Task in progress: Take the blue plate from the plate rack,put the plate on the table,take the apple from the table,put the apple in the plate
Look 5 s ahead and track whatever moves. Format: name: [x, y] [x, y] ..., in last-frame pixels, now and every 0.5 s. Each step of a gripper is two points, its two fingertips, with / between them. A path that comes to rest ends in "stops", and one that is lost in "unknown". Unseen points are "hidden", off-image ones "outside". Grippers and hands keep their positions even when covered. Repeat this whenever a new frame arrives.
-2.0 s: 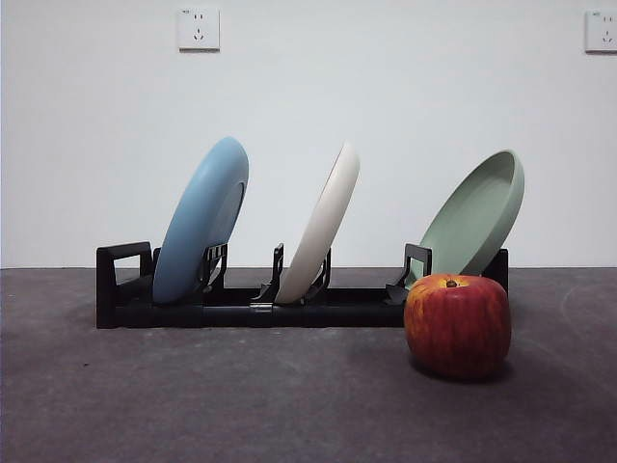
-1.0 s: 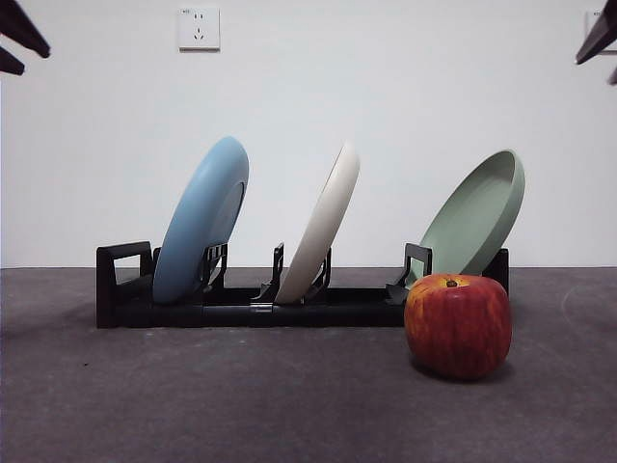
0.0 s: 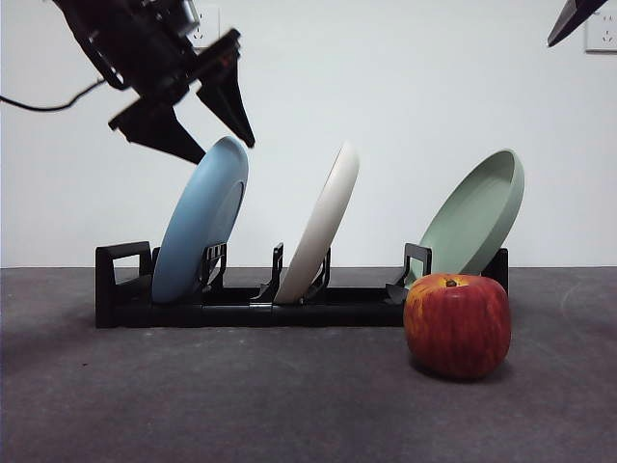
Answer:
blue plate: [201, 220] [204, 213] [206, 50] [124, 34] [140, 165] [213, 333] [219, 366] stops
red apple: [458, 326] [458, 326] [458, 326] [458, 326] [458, 326] [458, 326] [458, 326] [458, 326] [459, 321] [379, 249] [252, 237]
left gripper: [211, 163]/[253, 146] [230, 160]/[240, 161] outside outside [205, 134]/[211, 145] [299, 320]/[319, 336] [310, 293]/[393, 324] outside outside outside outside
right gripper: [549, 45]/[615, 104] [549, 45]/[615, 104] [549, 45]/[615, 104] [549, 45]/[615, 104] [549, 45]/[615, 104] [545, 44]/[615, 104] [505, 59]/[589, 119] [412, 185]/[501, 209] [405, 311]/[484, 298] [331, 252]/[413, 245] [202, 239]/[292, 237]

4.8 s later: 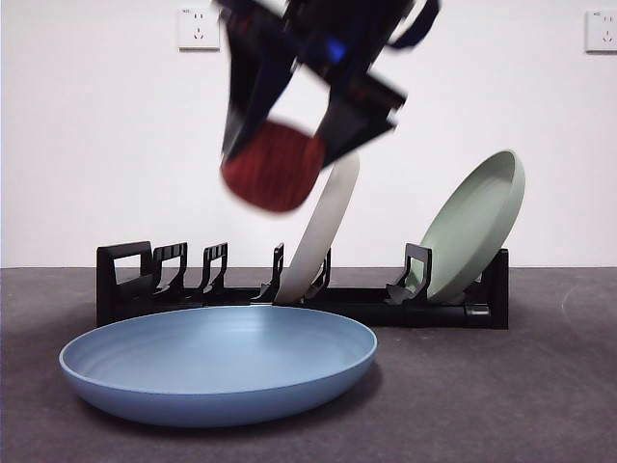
red apple: [273, 165] [227, 323] [225, 325] stops
right gripper: [225, 161]/[310, 171] [175, 329]/[270, 312] [169, 200]/[275, 214] [166, 122]/[279, 153] outside outside outside outside outside outside outside

